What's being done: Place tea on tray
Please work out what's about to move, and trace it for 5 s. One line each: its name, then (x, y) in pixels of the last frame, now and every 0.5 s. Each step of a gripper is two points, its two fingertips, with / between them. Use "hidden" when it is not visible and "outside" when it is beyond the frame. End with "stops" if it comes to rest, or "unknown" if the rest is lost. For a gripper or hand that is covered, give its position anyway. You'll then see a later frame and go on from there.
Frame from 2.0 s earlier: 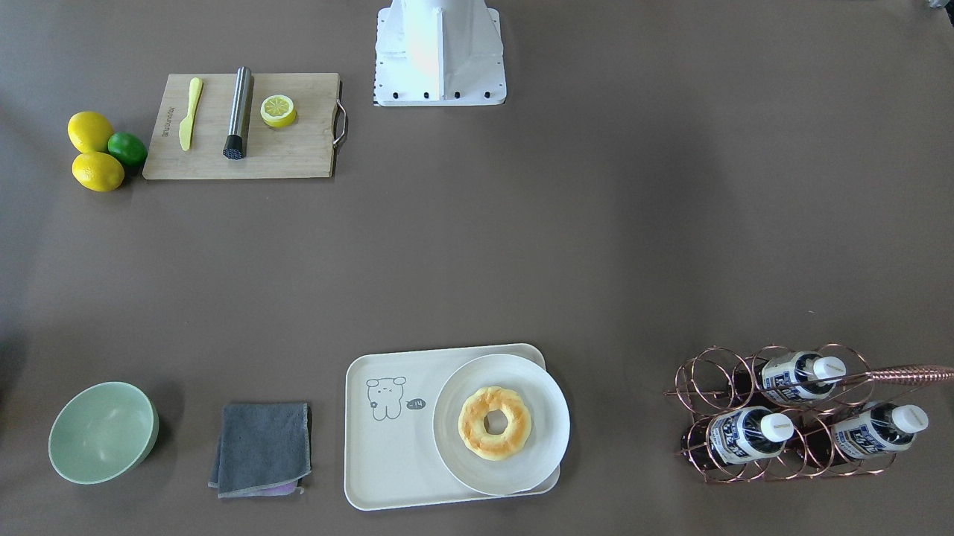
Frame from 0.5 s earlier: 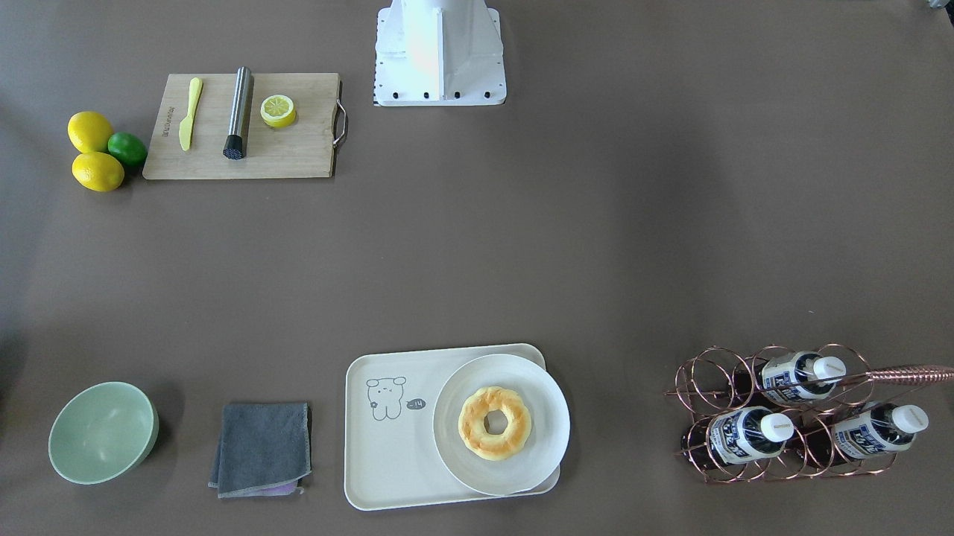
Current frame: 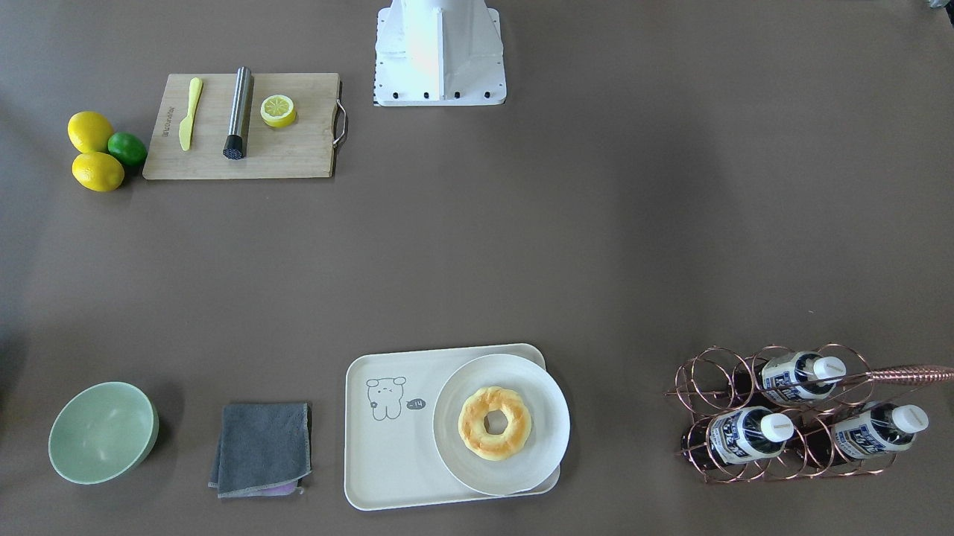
robot's left gripper: outside outside outside outside outside outside outside/(909, 211) (889, 237)/(825, 224) (838, 247)/(770, 244) (823, 307)/(753, 304) (865, 333)/(793, 331)

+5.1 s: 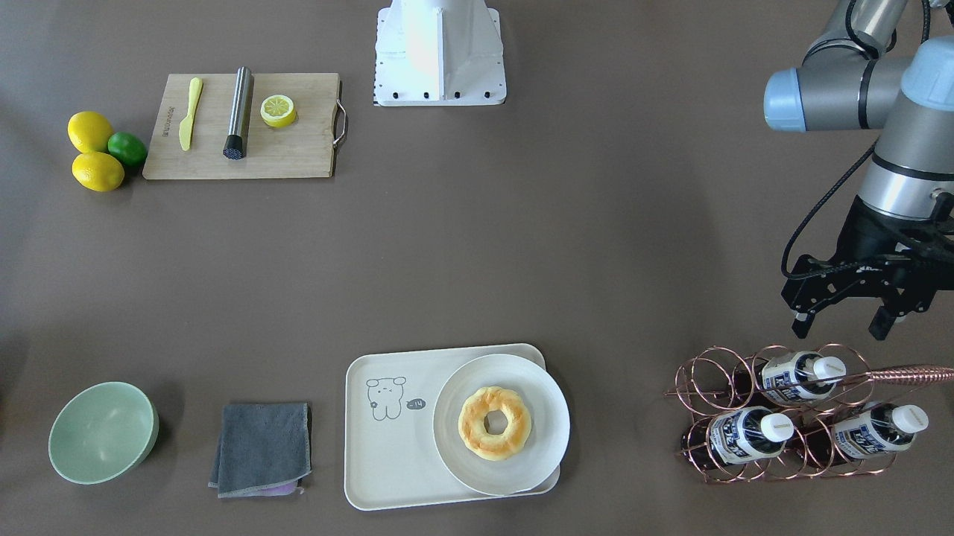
robot's left gripper: (872, 336)/(800, 334) (873, 358)/(805, 356) (862, 383)/(805, 381) (858, 381)/(801, 378) (850, 373)/(796, 369) (839, 367)/(803, 364) (845, 368)/(811, 366) (852, 369)/(807, 366) (849, 371)/(808, 368) (842, 373)/(814, 372) (870, 378)/(844, 377)

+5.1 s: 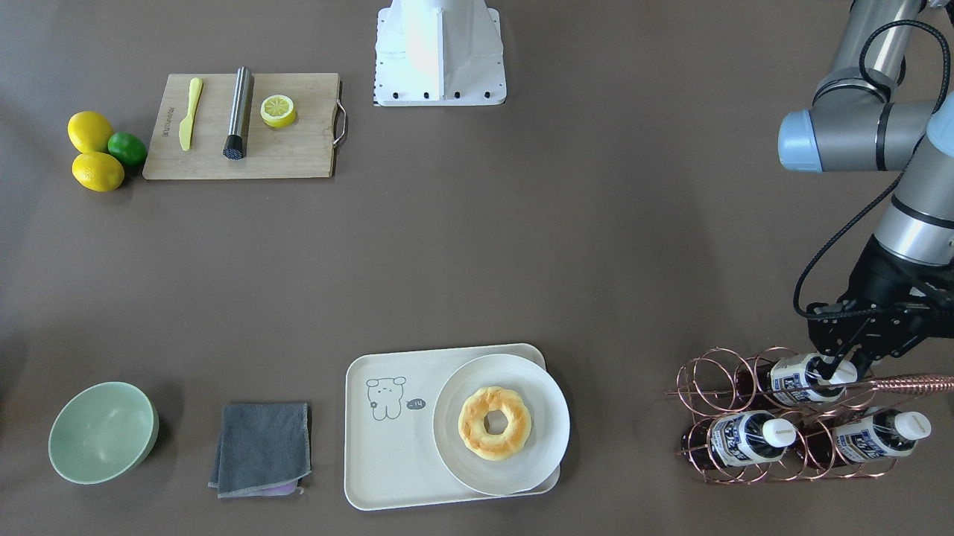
tea bottle with white cap: (796, 380) (797, 337) (797, 295) (787, 254) (611, 239) (491, 229) (442, 226) (440, 225) stops
robot's left gripper: (877, 376)/(851, 375) (929, 341)/(900, 340) outside/(942, 258) (812, 222)/(785, 219) (579, 201)/(553, 200) (470, 189)/(446, 189) (452, 191)/(428, 192) (449, 187)/(426, 187) (456, 185)/(423, 185) (467, 169)/(404, 168) (503, 168)/(432, 162)

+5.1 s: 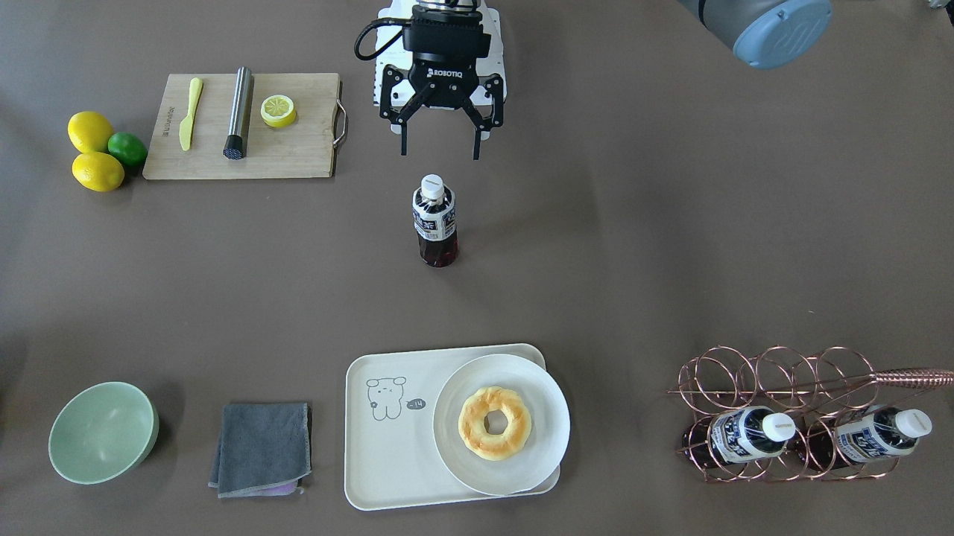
robot's left gripper: (523, 176)/(451, 172) (698, 252)/(625, 254) (913, 267)/(840, 282) outside outside outside outside stops
robot's right gripper: outside outside outside outside (158, 214)/(72, 221) (272, 181)/(194, 194) (306, 175)/(234, 189) (373, 176)/(303, 188) (438, 171)/(371, 178) (453, 177)/(391, 183) (454, 188)/(404, 193)

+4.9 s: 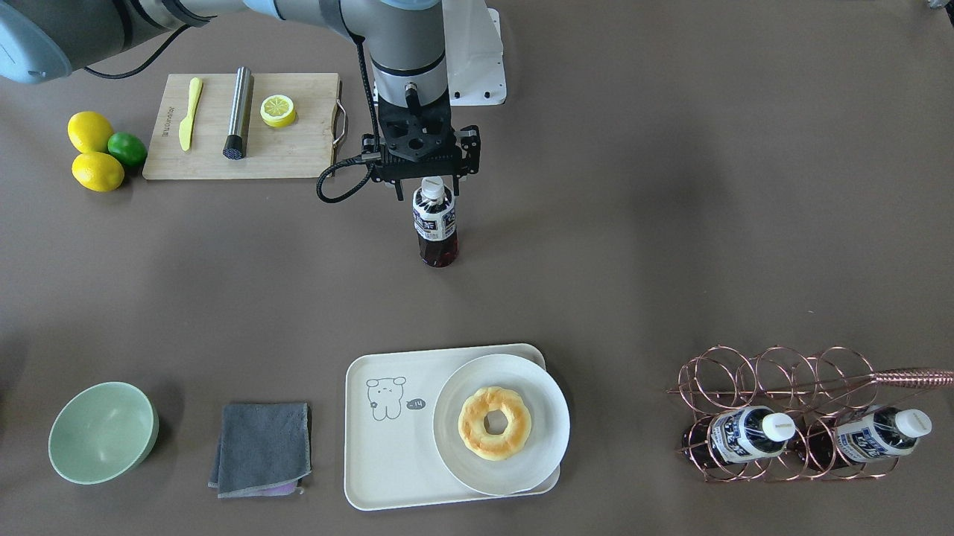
tea bottle with white cap: (435, 223) (435, 223) (435, 223) (435, 223) (415, 244) (390, 289) (365, 358) (362, 396) (370, 406) (372, 412) (375, 418)
robot's right gripper: (454, 187)/(403, 192) (453, 187)/(412, 190) (451, 186)/(414, 189) (446, 187)/(420, 189) (433, 192)/(410, 194) (376, 261)/(350, 263) (352, 362)/(325, 364) (365, 373)/(338, 375) (374, 386)/(348, 389) (388, 388)/(357, 390) (419, 375)/(344, 381)

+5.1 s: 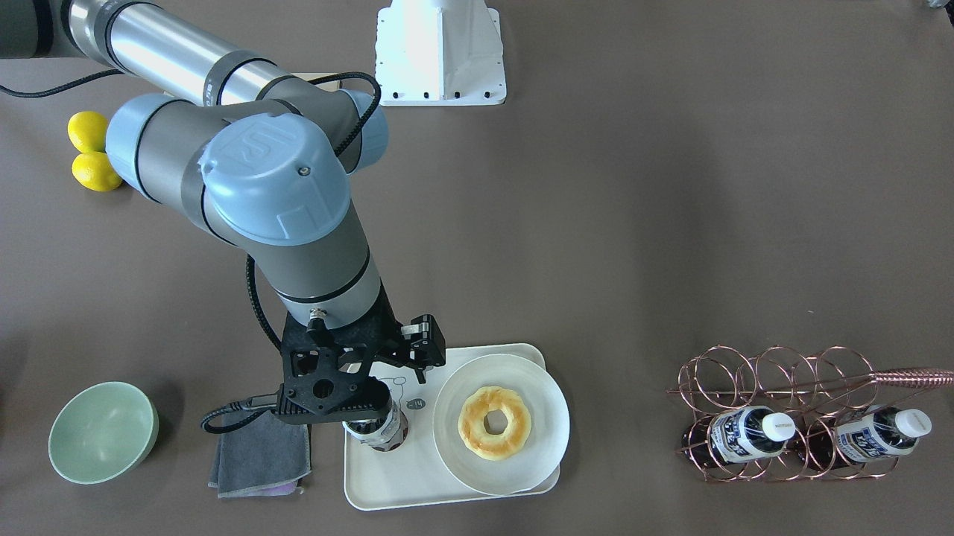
robot's right gripper: (420, 371)/(344, 377) (390, 291)/(309, 294) (225, 234)/(142, 227) outside outside outside stops

